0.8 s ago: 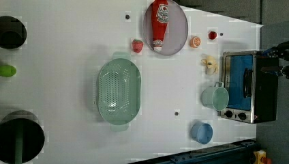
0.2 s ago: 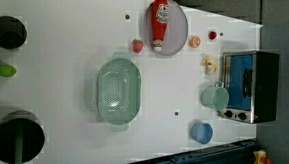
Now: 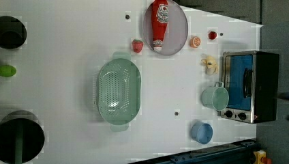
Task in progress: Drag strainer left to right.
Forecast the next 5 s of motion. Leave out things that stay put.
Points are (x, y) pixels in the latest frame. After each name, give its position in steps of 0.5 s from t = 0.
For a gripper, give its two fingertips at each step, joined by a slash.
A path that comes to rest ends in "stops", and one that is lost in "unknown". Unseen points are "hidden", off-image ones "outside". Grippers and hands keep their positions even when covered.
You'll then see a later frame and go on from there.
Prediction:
green oval strainer: (118, 92) (118, 92) (118, 92) (118, 92) (119, 92) (121, 92) (130, 92) (144, 91) (159, 90) (174, 89) (188, 88)
black two-finger gripper: (276, 97)/(288, 120) (174, 97)/(193, 118) (140, 94)/(151, 117) (118, 93)/(125, 117) (119, 90)/(122, 111) (125, 84)/(127, 105) (136, 82)/(137, 103) (148, 81)/(149, 101) (162, 81)/(162, 100) (176, 80)/(176, 99) (189, 80)/(190, 98)

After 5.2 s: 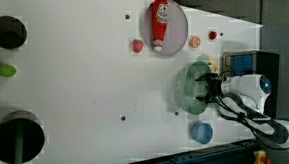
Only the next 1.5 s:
black two-finger gripper: (195, 80)/(196, 98) (194, 83)/(200, 100) (226, 76)/(238, 97) (273, 89)/(284, 112)

